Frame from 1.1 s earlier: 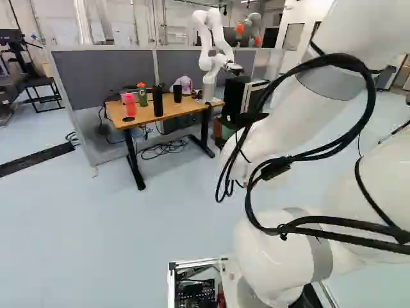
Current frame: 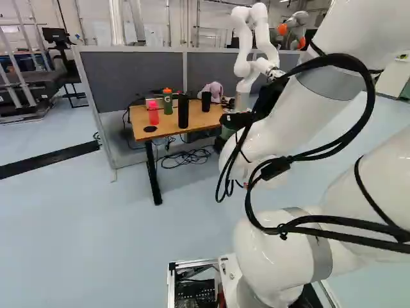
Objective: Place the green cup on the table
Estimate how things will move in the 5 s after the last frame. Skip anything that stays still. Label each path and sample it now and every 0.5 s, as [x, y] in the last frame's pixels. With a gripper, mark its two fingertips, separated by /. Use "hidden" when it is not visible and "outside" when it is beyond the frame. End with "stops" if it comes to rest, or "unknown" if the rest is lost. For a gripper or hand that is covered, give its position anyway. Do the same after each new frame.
green cup: [230, 133] [229, 132] [227, 129] [224, 126] hidden hidden hidden hidden hidden hidden hidden
robot gripper: [222, 135]/[240, 133] [221, 133]/[238, 132] [219, 131]/[236, 129] [217, 127]/[233, 126] [214, 123]/[230, 122] [213, 120]/[228, 118] [211, 118]/[225, 117] [209, 118]/[223, 117] [208, 121]/[222, 120] [207, 121]/[223, 120] [206, 119]/[225, 118]

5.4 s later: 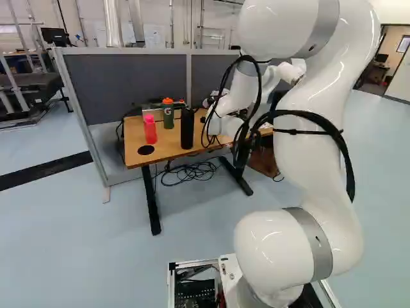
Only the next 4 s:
robot gripper: [205, 117]/[227, 116] [206, 118]/[229, 117] [206, 122]/[231, 120] [206, 127]/[233, 125] [207, 130]/[234, 128] [208, 132]/[236, 130] [209, 135]/[237, 132] [211, 137]/[240, 134] [212, 139]/[242, 137]

